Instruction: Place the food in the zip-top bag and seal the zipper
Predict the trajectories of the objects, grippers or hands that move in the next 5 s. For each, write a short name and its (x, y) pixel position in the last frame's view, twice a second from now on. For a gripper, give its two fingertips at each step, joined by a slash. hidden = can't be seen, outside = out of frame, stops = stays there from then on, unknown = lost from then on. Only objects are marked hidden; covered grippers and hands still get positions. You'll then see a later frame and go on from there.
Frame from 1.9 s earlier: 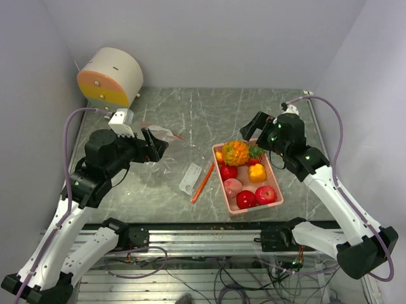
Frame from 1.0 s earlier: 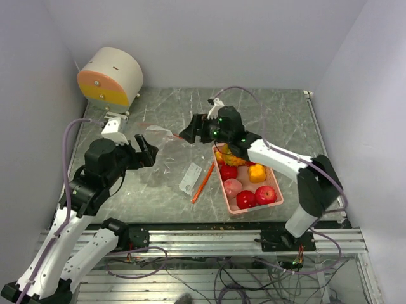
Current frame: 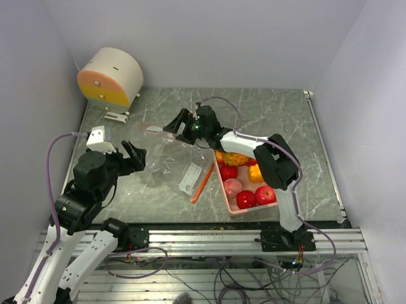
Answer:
clear zip-top bag with orange zipper and white slider: (159, 155) (157, 157) (156, 160) (157, 158) (175, 182) (177, 187) (178, 188) (181, 183) (178, 175) (173, 201) (170, 213)
flat clear zip-top bag with orange zipper: (179, 171) (180, 173) (182, 178) (184, 180) (188, 185) (189, 187) stops
robot's left gripper: (122, 153)/(144, 150) (121, 155)/(143, 152) (120, 156)/(142, 153) (125, 154)/(146, 149) (135, 155)/(155, 149) (147, 167)/(165, 161) (156, 158)/(172, 152) (171, 155)/(171, 155) (166, 142)/(166, 142) (169, 177)/(169, 177) (167, 188)/(167, 188)
robot's right gripper: (164, 130)/(176, 138) (158, 132)/(171, 141) (166, 148)/(166, 149) (173, 135)/(174, 135) (199, 176)/(200, 176) (202, 178)/(203, 177) (201, 179)/(201, 179) (203, 177)/(205, 176) (213, 166)/(230, 152) (206, 180)/(220, 161) (204, 205)/(208, 181)

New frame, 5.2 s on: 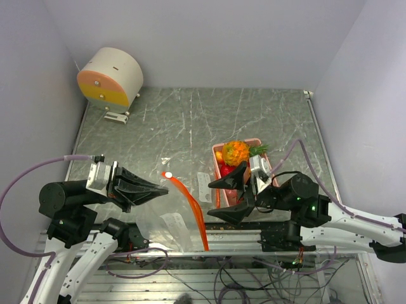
clear zip-top bag with orange zipper and white slider: (170, 214) (169, 213) (170, 208) (174, 175) (182, 153) (204, 140) (194, 139) (186, 137) (183, 137) (173, 137) (163, 146)
robot's left gripper: (167, 189)/(167, 189) (167, 189)/(167, 189) (171, 183)/(171, 183) (167, 149)/(176, 170) (170, 157)/(178, 164) (164, 160)/(175, 167) (170, 150)/(180, 152) (171, 145)/(181, 146) (168, 146)/(176, 147) (150, 139)/(150, 139) (145, 149)/(145, 149)
robot's right gripper: (207, 211)/(208, 185) (192, 215)/(192, 191) (186, 221)/(183, 203) (188, 174)/(188, 173) (198, 158)/(198, 157) (205, 149)/(205, 148) (196, 152)/(197, 152) (187, 149)/(188, 148) (182, 149)/(183, 148) (198, 144)/(199, 144) (187, 153)/(190, 153)

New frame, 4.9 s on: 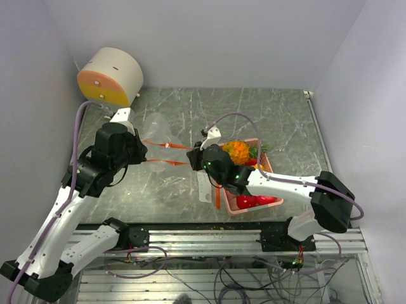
clear zip-top bag with orange zipper and white slider: (162, 144) (165, 161) (167, 160) (167, 160) (166, 160) (166, 160) (166, 160) (167, 159) (169, 157) (168, 166) (168, 166)
pink peach: hidden (232, 187) (232, 187) (232, 187) (232, 187) (233, 187) (223, 169) (190, 159) (172, 152) (157, 173) (158, 170)
robot's left gripper: (145, 148)/(145, 148) (156, 162)/(156, 162) (163, 157)/(163, 157) (163, 157)/(163, 157) (162, 156)/(162, 156) (162, 157)/(162, 157) (162, 157)/(162, 157) (163, 156)/(163, 156) (164, 157)/(164, 157) (163, 163)/(163, 163) (164, 161)/(164, 161)
robot's right gripper: (188, 152)/(189, 152) (196, 150)/(218, 145) (232, 148)/(254, 154) (229, 163)/(250, 165) (225, 183)/(244, 182) (231, 184)/(237, 184) (225, 164)/(234, 161) (179, 169)/(184, 163) (171, 147)/(180, 144) (180, 147)/(199, 141) (238, 142)/(257, 153)

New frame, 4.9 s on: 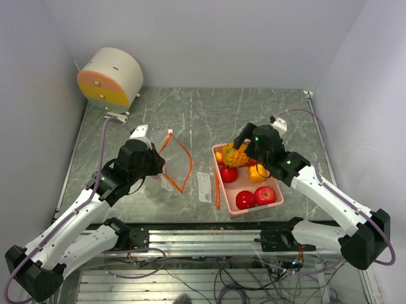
clear zip-top bag with orange zipper and white slider: (168, 166) (169, 165) (169, 165) (169, 165) (169, 164) (172, 162) (173, 159) (174, 159) (177, 155) (181, 149) (179, 166)
pink peach: (158, 170) (159, 169) (159, 168) (159, 168) (160, 168) (161, 167) (162, 167) hidden hidden (162, 157) (162, 168)
toy pineapple: (240, 154) (240, 154) (240, 154) (241, 158) (237, 151) (214, 152) (193, 157) (190, 160) (186, 159) (182, 155) (181, 169)
small round red fruit: (229, 174) (229, 174) (229, 175) (230, 182) (231, 183) (231, 183) (231, 183) hidden hidden (231, 183) hidden
robot's left gripper: (164, 161)/(164, 161) (163, 159)/(163, 159) (163, 158)/(163, 158) (163, 158)/(163, 158) (163, 158)/(163, 158) (167, 157)/(167, 157) (172, 155)/(172, 155) (170, 156)/(170, 156) (173, 156)/(173, 156) (177, 145)/(177, 145) (174, 151)/(174, 151)
robot's right gripper: (235, 140)/(255, 149) (251, 142)/(265, 159) (247, 142)/(259, 160) (251, 149)/(257, 157) (253, 134)/(254, 135) (216, 131)/(216, 131) (196, 133)/(197, 132) (201, 132)/(203, 132) (193, 138)/(195, 138) (178, 142)/(188, 142) (165, 137)/(191, 129)

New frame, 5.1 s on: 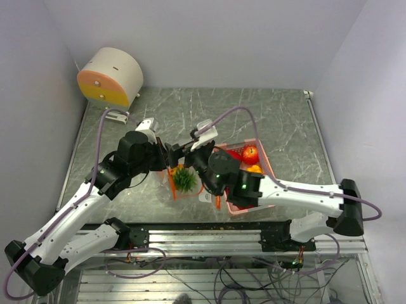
clear zip-top bag with orange zipper and white slider: (178, 172) (177, 170) (176, 168) (176, 167) (176, 158) (175, 148) (163, 150) (172, 167) (175, 172) (172, 172) (171, 172)
pink peach: (162, 171) (162, 171) (162, 170) (162, 170) hidden hidden (140, 163) (155, 176) hidden (159, 174) (159, 174)
toy pineapple: (181, 174) (179, 174) (178, 174) (178, 173) (177, 165) (177, 156) (161, 160) (170, 172) (173, 171) (172, 176) (172, 176)
robot's left gripper: (174, 157)/(174, 157) (171, 157)/(171, 157) (171, 155)/(171, 155) (171, 155)/(171, 155) (172, 154)/(172, 154) (159, 151)/(159, 151) (159, 143)/(159, 143) (165, 165)/(165, 165) (165, 154)/(165, 154) (166, 160)/(166, 160) (166, 160)/(166, 160)
robot's right gripper: (166, 142)/(189, 132) (191, 166)/(207, 159) (193, 179)/(206, 174) (197, 182)/(207, 177) (195, 180)/(200, 179) (195, 135)/(196, 134) (185, 154)/(185, 154) (193, 158)/(205, 153) (227, 161)/(250, 159) (239, 169)/(261, 169) (246, 173)/(259, 174)

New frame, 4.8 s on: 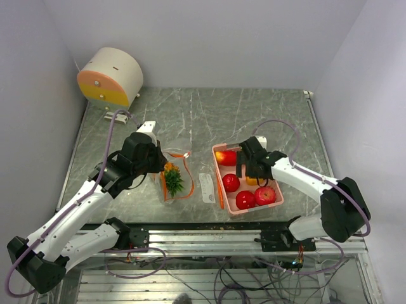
clear zip-top bag with orange zipper and white slider: (171, 172) (171, 172) (171, 172) (172, 169) (164, 166) (160, 173) (161, 169) (163, 168) (164, 173) (166, 172) (167, 170)
pink peach: (159, 174) (159, 174) (159, 174) (157, 173) (141, 177) (140, 190) hidden hidden (142, 184) hidden hidden
toy pineapple: (172, 176) (172, 176) (170, 176) (170, 174) (161, 174) (162, 179) (159, 177) (157, 177) (160, 181) (163, 180) (165, 179)
yellow bell pepper: (255, 176) (245, 165) (208, 175) (189, 170) (186, 158) (181, 157) (181, 174) (184, 206) (184, 240) (180, 244) (178, 245)
robot's left gripper: (166, 160)/(166, 160) (166, 161)/(166, 161) (169, 161)/(169, 161) (171, 159)/(171, 159) (170, 160)/(170, 160) (171, 161)/(171, 161) (168, 161)/(168, 161) (165, 168)/(165, 168) (166, 169)/(166, 169) (167, 167)/(167, 167) (165, 165)/(165, 165)
robot's right gripper: (241, 174)/(263, 174) (246, 170)/(260, 171) (206, 173)/(214, 166) (179, 176)/(188, 168) (180, 158)/(193, 154) (174, 157)/(188, 154) (165, 175)/(186, 165) (165, 177)/(184, 165) (176, 195)/(193, 181) (176, 236)/(192, 218) (168, 246)/(186, 228)

